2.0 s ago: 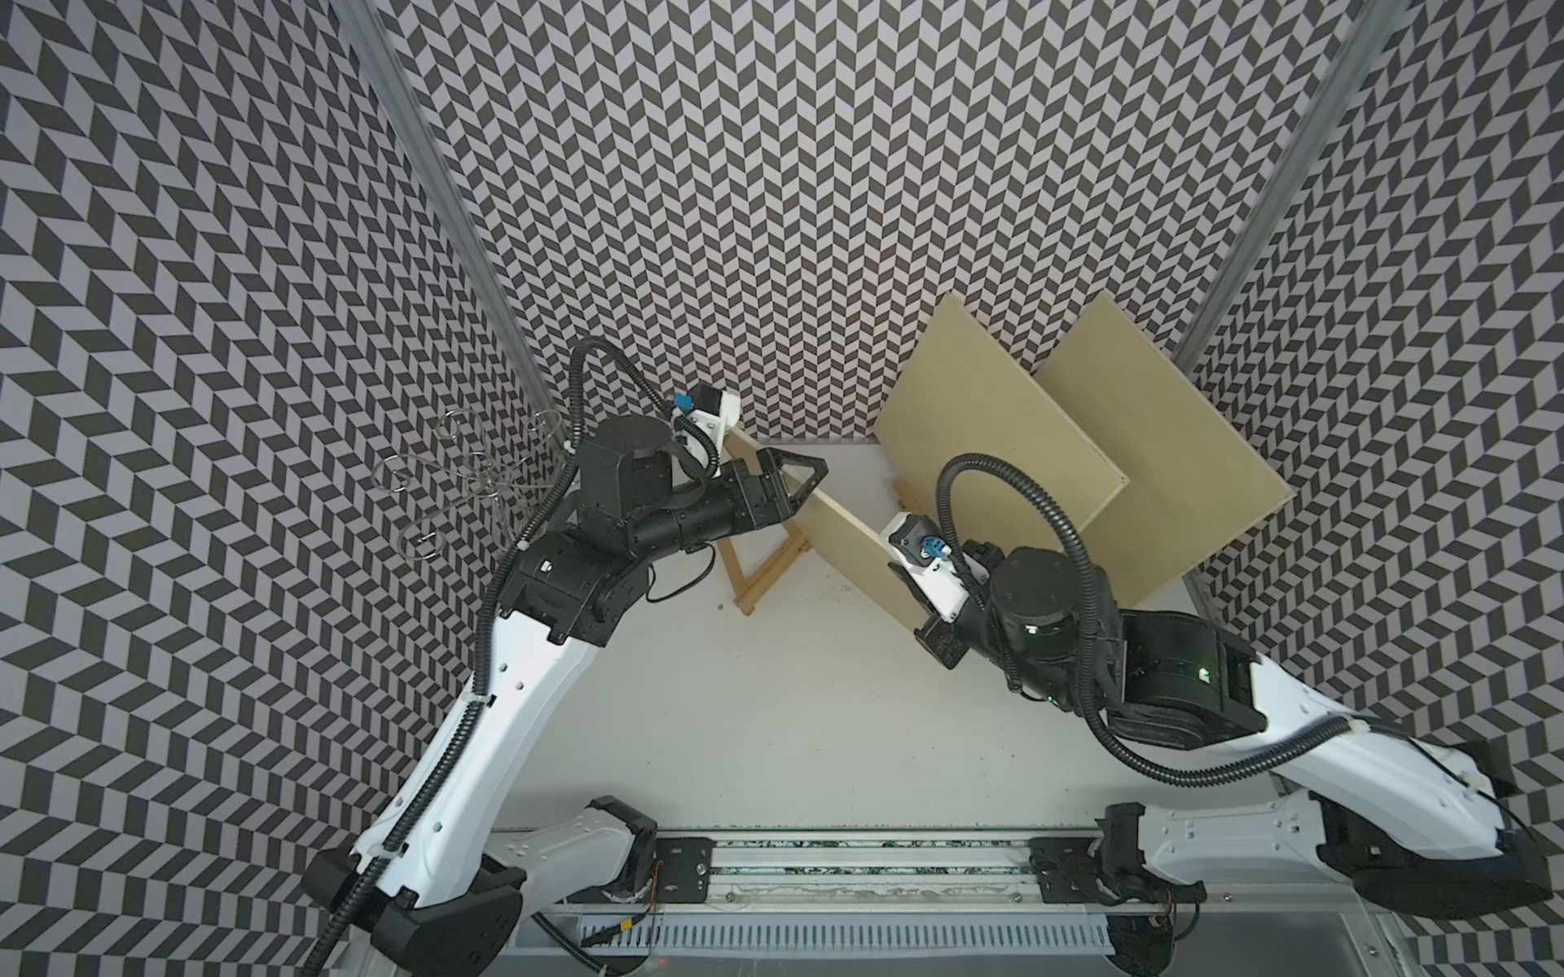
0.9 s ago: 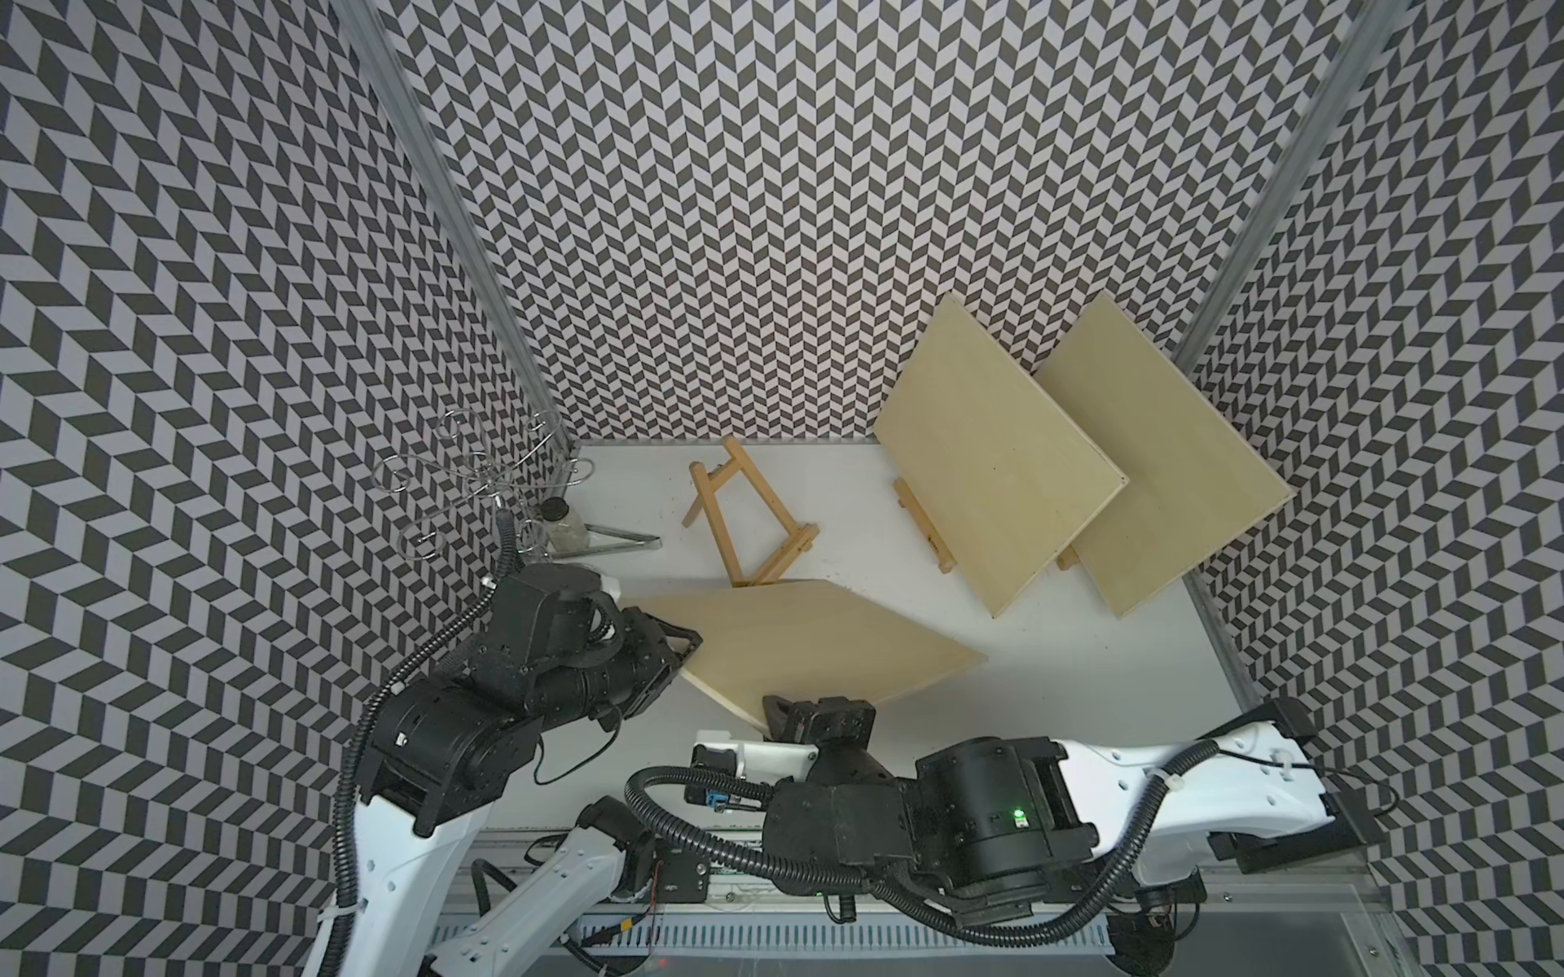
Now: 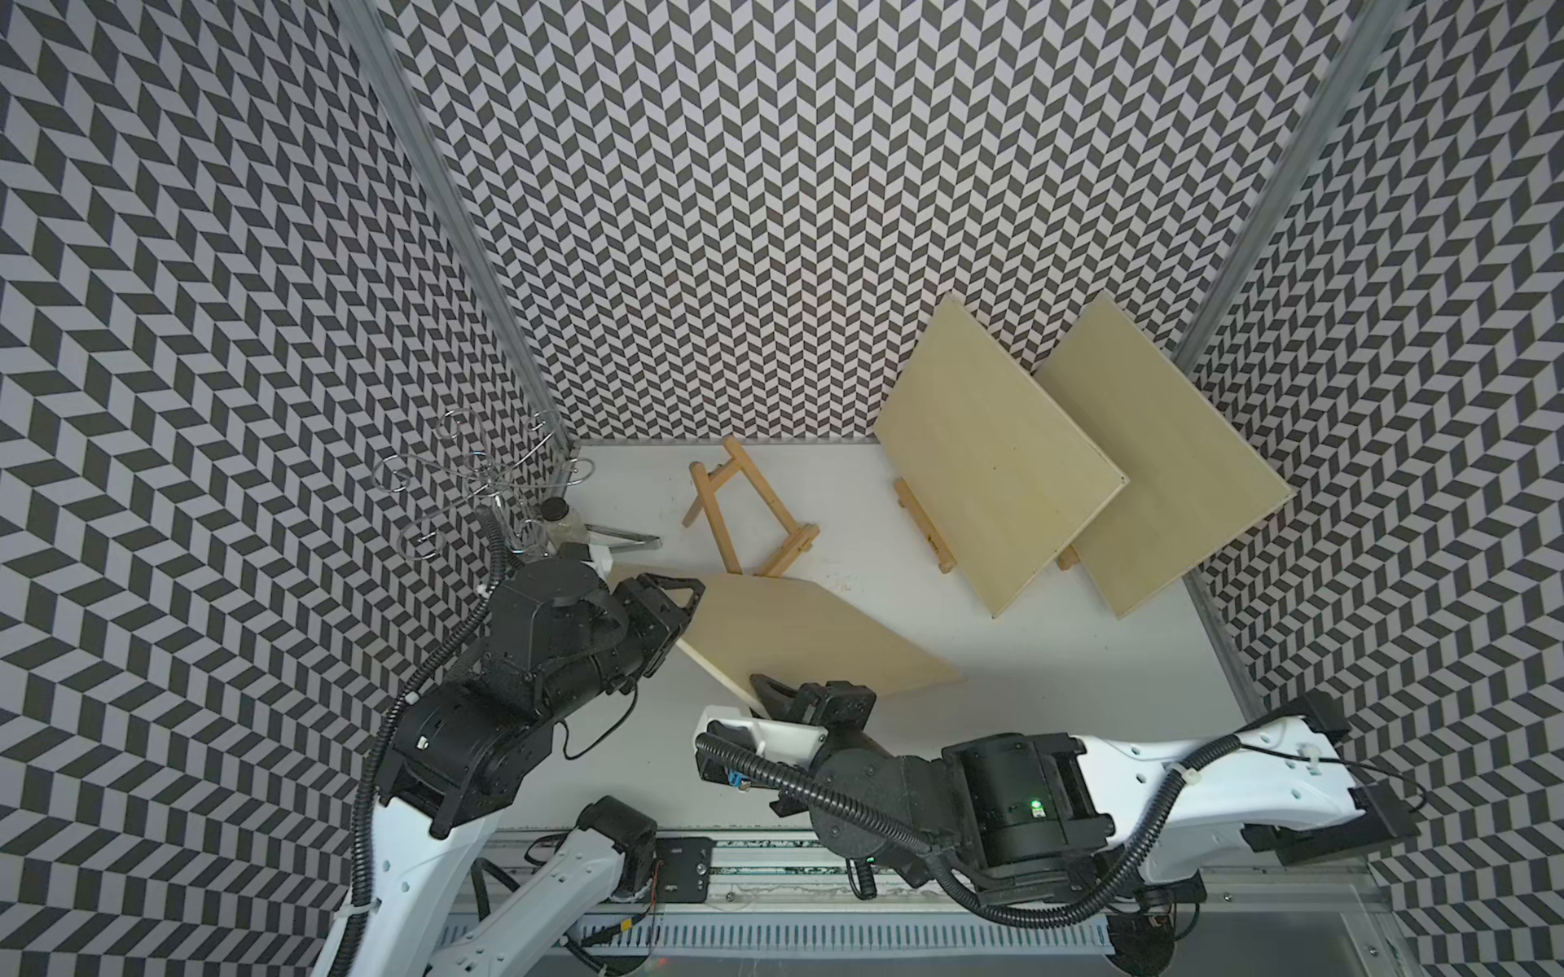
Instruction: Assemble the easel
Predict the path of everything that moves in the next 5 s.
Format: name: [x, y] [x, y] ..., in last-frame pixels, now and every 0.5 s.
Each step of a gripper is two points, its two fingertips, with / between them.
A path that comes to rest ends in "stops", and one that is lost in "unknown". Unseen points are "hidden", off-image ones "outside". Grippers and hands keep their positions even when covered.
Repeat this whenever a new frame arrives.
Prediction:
light plywood board: [782, 637] [787, 633] [773, 637] [770, 626] [780, 597] [784, 550] [781, 508] [768, 479] [726, 494] [708, 499] [688, 508]
small wooden easel stand: [748, 515] [748, 515] [748, 515] [748, 515] [748, 515] hidden hidden hidden [738, 518] [725, 521] [717, 524]
robot's left gripper: [687, 628]/[706, 605] [686, 612]/[693, 599] [688, 607]/[693, 599] [697, 592]/[700, 588] [704, 572]/[708, 571] [711, 536]/[715, 537] [725, 527]/[729, 528] [711, 497]/[715, 498] [674, 526]/[678, 526] [663, 539]/[668, 540] [604, 566]/[619, 562]
robot's right gripper: [755, 703]/[757, 694] [738, 701]/[741, 692] [673, 796]/[695, 725] [759, 695]/[803, 607] [852, 556]/[908, 507] [845, 558]/[899, 511] [839, 576]/[890, 529] [836, 585]/[885, 538] [836, 592]/[885, 546] [833, 605]/[880, 559] [830, 611]/[874, 564]

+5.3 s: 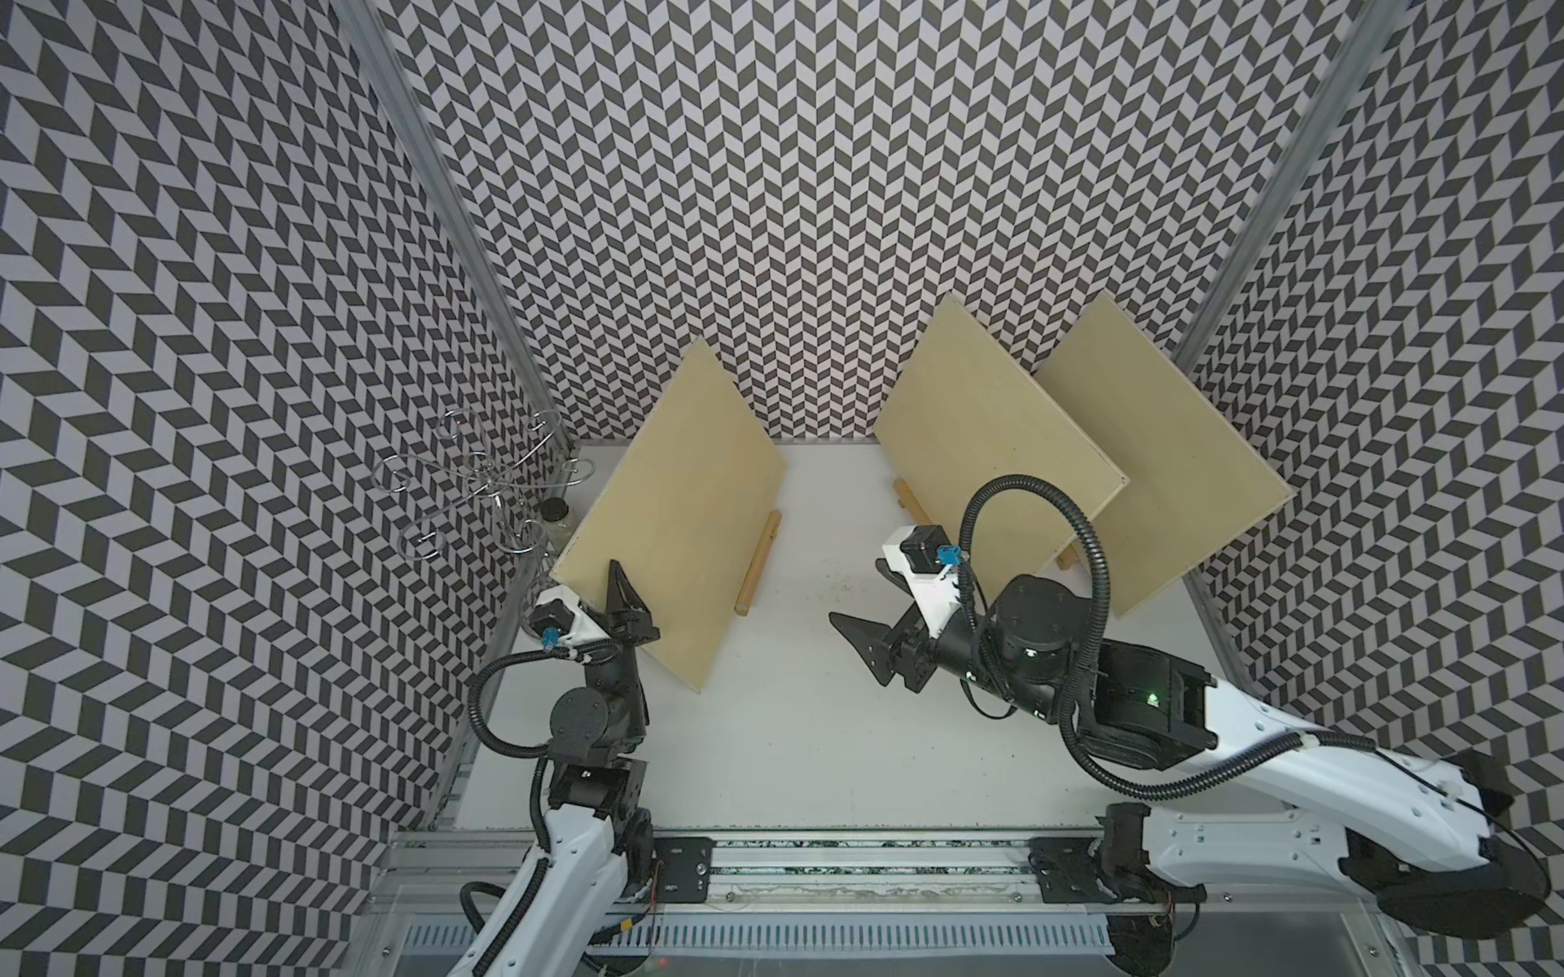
light plywood board: [677, 513] [677, 513] [677, 513] [677, 513] [677, 513] [685, 505] [701, 501] [722, 499] [717, 500] [710, 495] [708, 490]
robot's left gripper: [589, 571]/[618, 561] [527, 586]/[592, 551] [529, 625]/[584, 580] [585, 622]/[639, 591] [651, 652]/[695, 623] [698, 663]/[753, 643] [735, 638]/[795, 636] [749, 596]/[812, 607] [718, 640]/[781, 637] [699, 645]/[763, 640] [715, 600]/[776, 595]
robot's right gripper: [833, 613]/[877, 565] [839, 609]/[886, 566] [870, 563]/[922, 538] [876, 560]/[928, 541] [947, 544]/[997, 550] [962, 627]/[1011, 639] [995, 623]/[1044, 644] [1007, 617]/[1068, 635] [1007, 613]/[1068, 628] stops

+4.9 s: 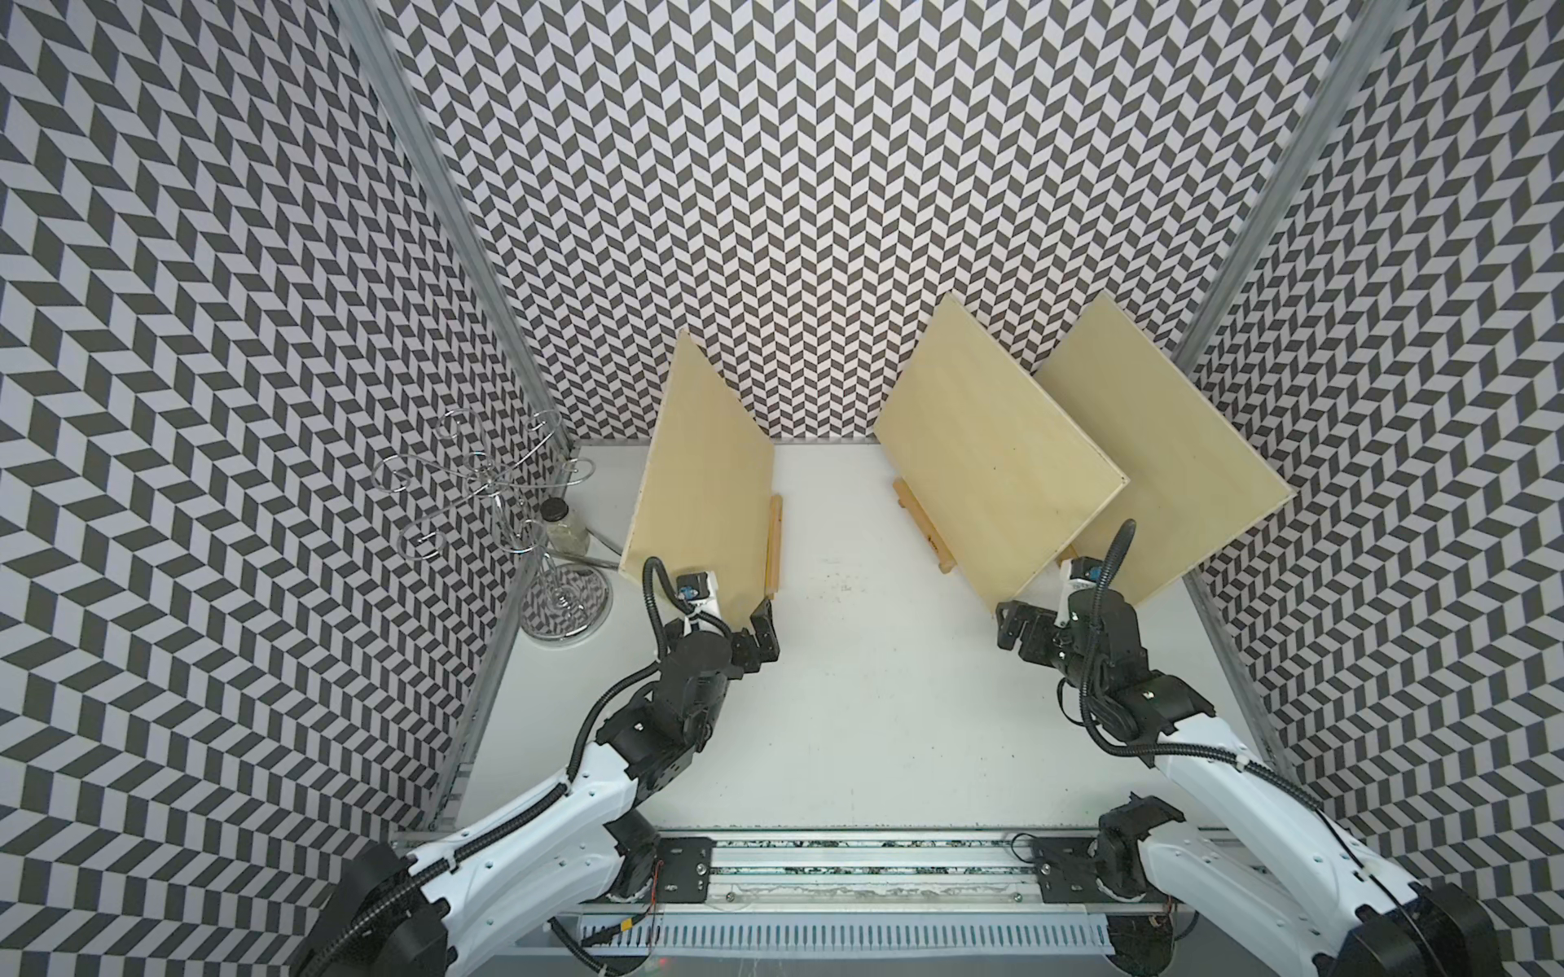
light plywood board: [704, 491] [723, 485] [742, 480] [752, 470] stops
robot's left gripper: [705, 607]/[766, 600] [757, 600]/[815, 602] [813, 587]/[870, 596] [851, 580]/[908, 605] [808, 611]/[867, 637] [641, 598]/[701, 571] [602, 588]/[659, 554] [594, 588]/[652, 553] [597, 585]/[655, 551] [595, 587]/[653, 552] [584, 594]/[642, 558]
robot's right gripper: [999, 607]/[1058, 622] [1002, 602]/[1061, 617] [1009, 595]/[1069, 612] [1013, 594]/[1074, 611] [1015, 592]/[1077, 610] [1008, 596]/[1068, 611] [1060, 606]/[1120, 642] [1050, 601]/[1097, 643] [1017, 578]/[1056, 613] [961, 588]/[1006, 607] [1016, 574]/[1068, 599]

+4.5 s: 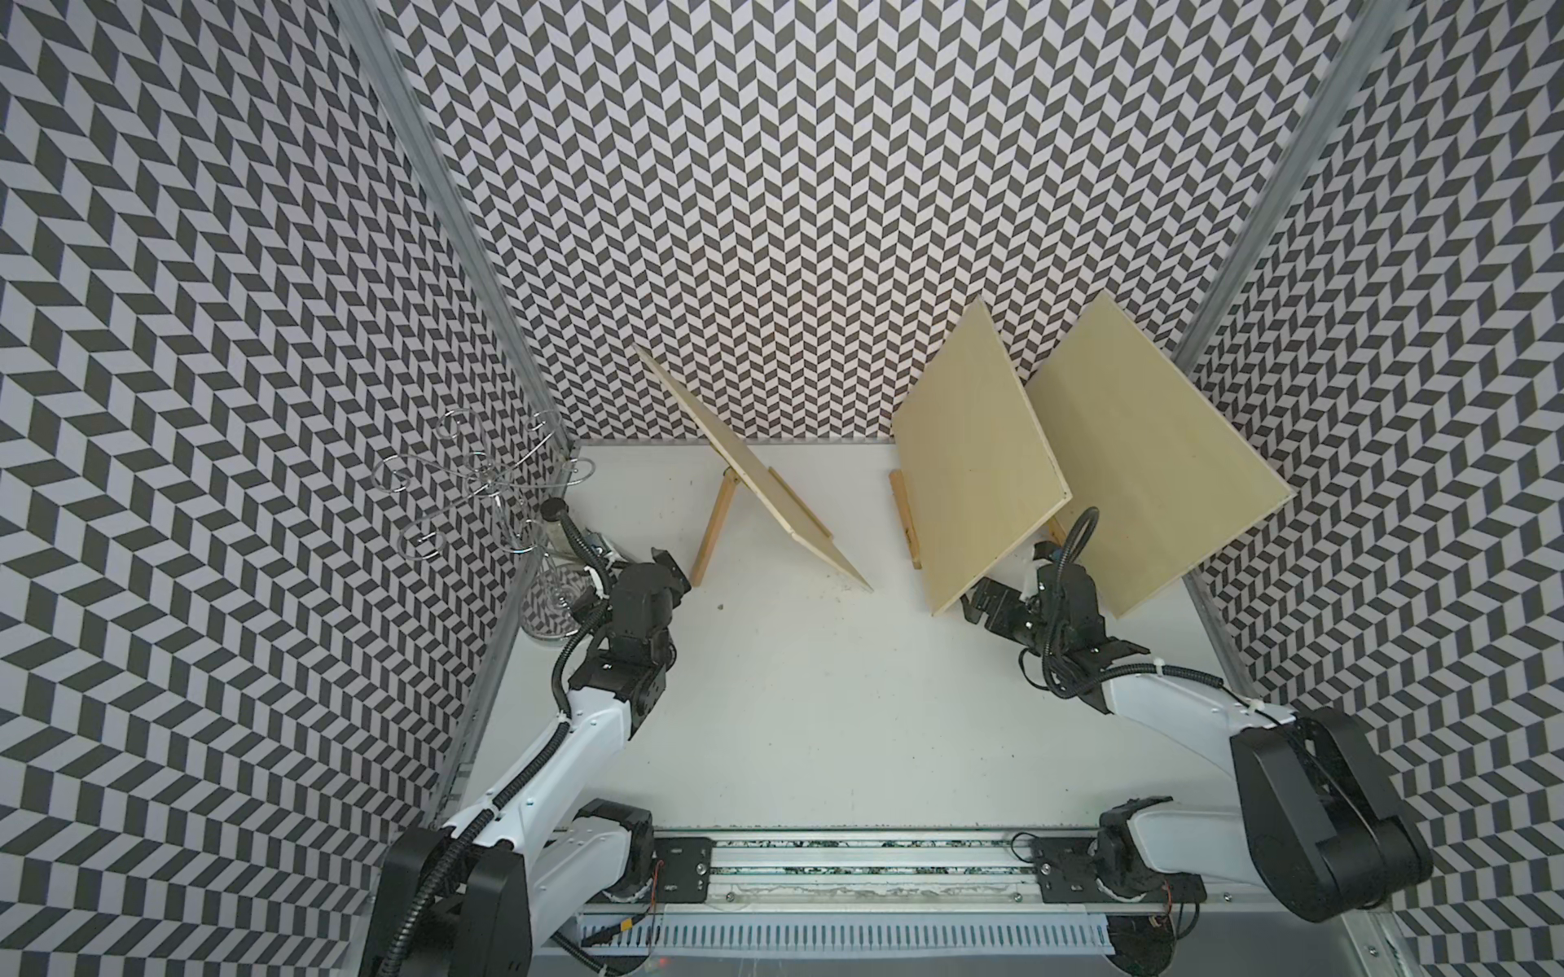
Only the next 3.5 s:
robot's right gripper: [961, 588]/[1006, 607] [1016, 574]/[1068, 599] [1048, 573]/[1113, 591] [1048, 566]/[1114, 580] [1037, 557]/[1101, 564] [1015, 577]/[1075, 568] [1017, 568]/[1078, 561] [1018, 562]/[1077, 553]

